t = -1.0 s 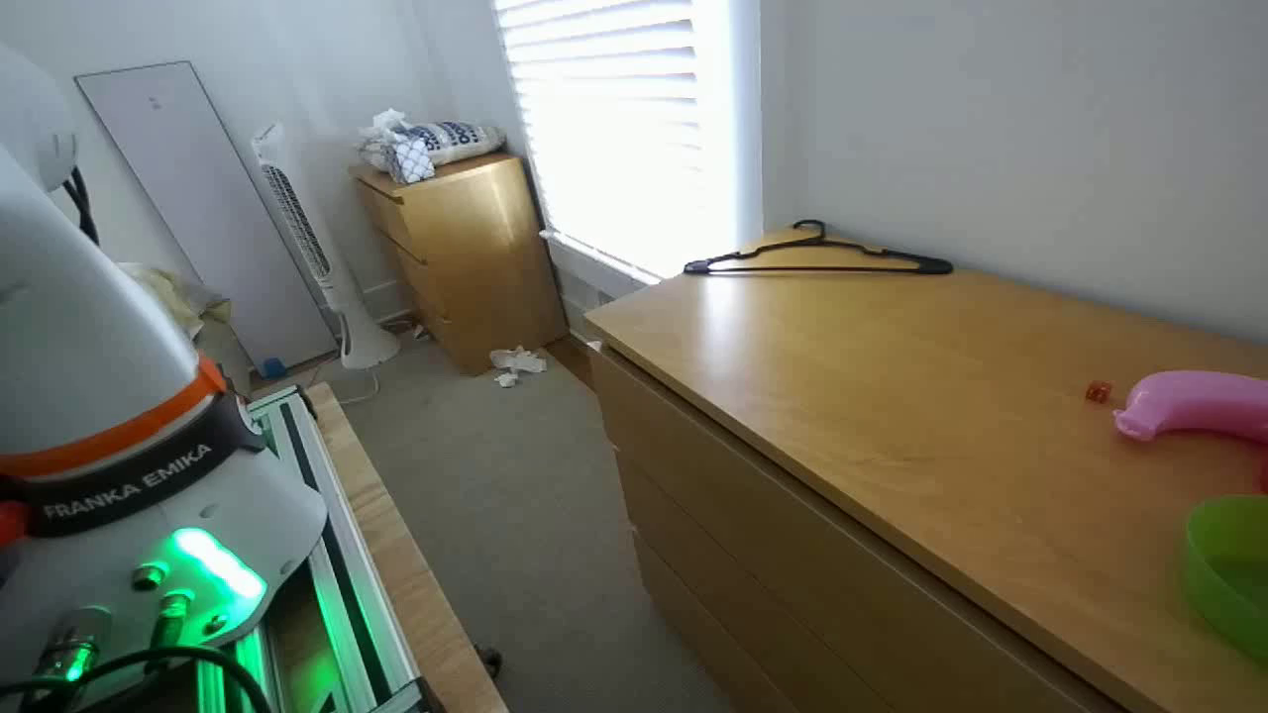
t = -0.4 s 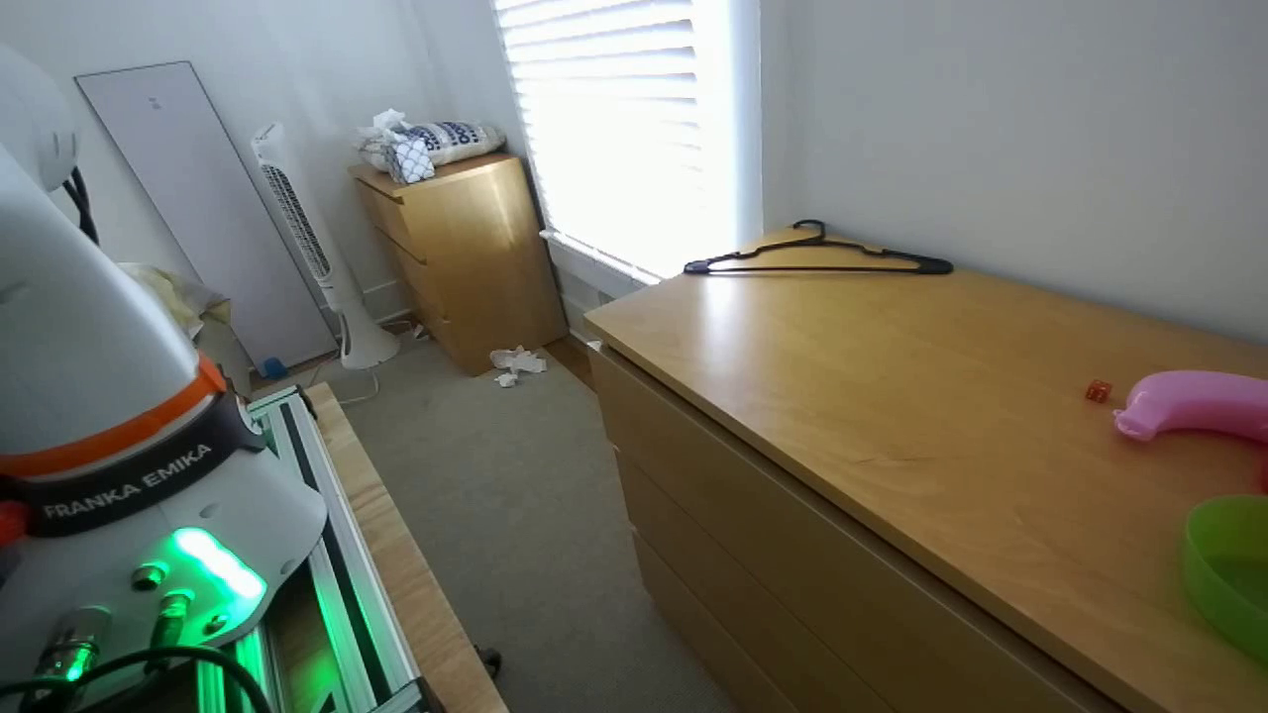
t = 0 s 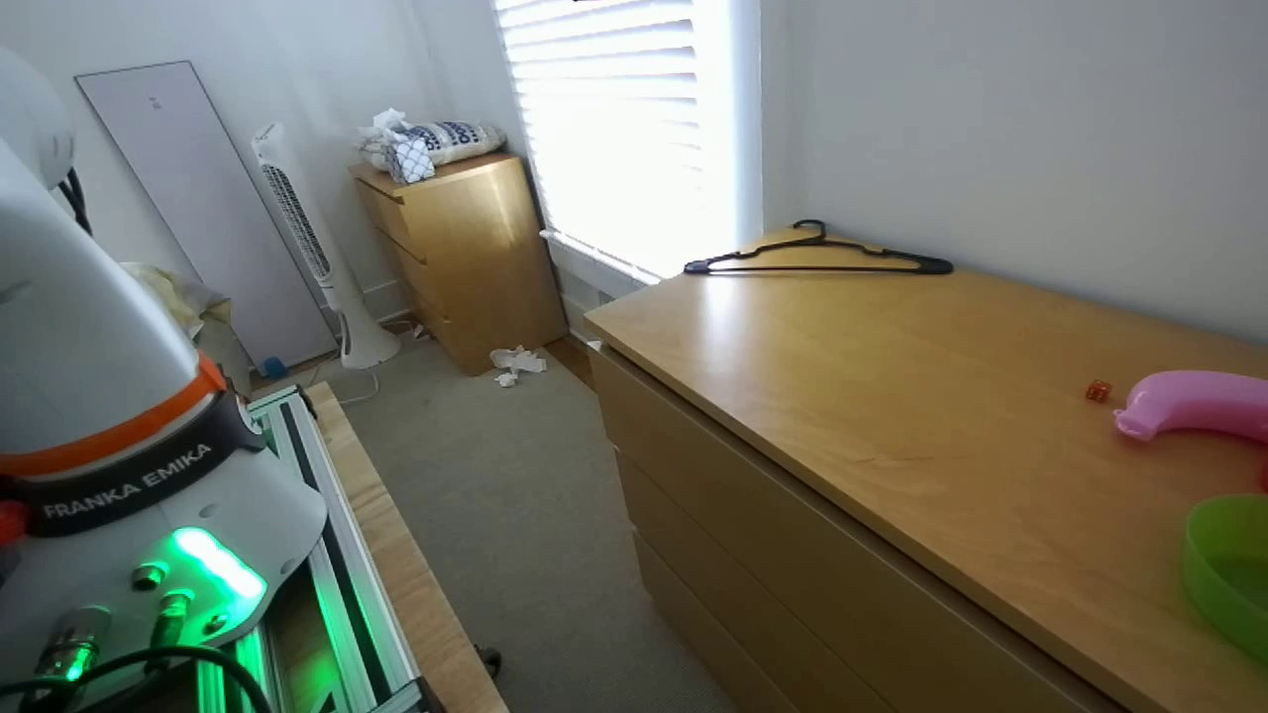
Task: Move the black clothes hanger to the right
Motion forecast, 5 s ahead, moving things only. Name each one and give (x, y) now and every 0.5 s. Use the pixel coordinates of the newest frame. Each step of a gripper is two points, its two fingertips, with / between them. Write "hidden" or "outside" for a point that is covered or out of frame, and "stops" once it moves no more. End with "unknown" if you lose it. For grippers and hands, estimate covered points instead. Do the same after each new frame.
gripper: outside/(593, 4) (681, 116)/(642, 104) (726, 168)/(713, 143) (735, 178)/(723, 152) (721, 210)/(708, 187) (724, 243)/(709, 222) (718, 254)/(705, 236) (719, 263)/(710, 252) (718, 267)/(708, 260) (703, 264)/(699, 262) (694, 254)/(690, 252)

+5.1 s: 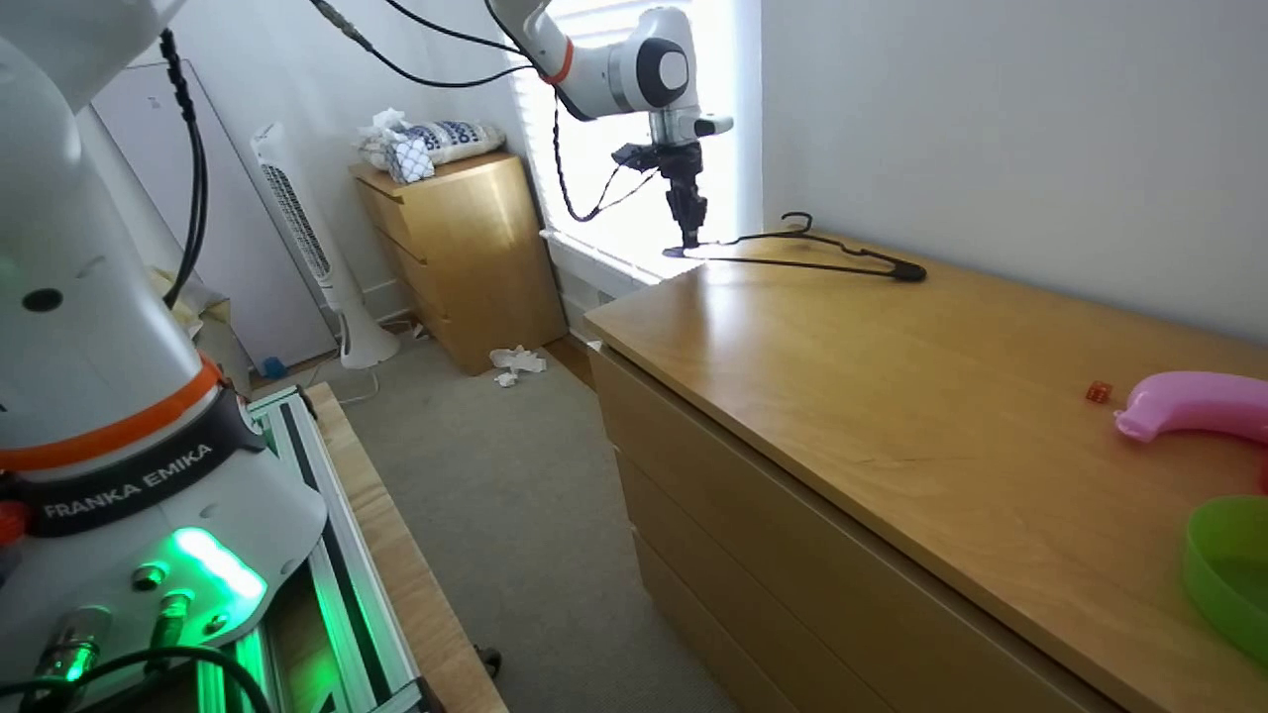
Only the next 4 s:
black clothes hanger: (795, 250) (822, 252) (882, 281) (909, 323) (936, 365) (959, 399) (982, 417) (993, 433) (995, 436)
gripper: (694, 248)/(691, 246) (721, 208)/(719, 206) (773, 209)/(773, 205) (803, 225)/(804, 220) (815, 256)/(817, 250) (823, 296)/(824, 291) (833, 315)/(833, 310) (853, 314)/(853, 300) (858, 245)/(850, 218)

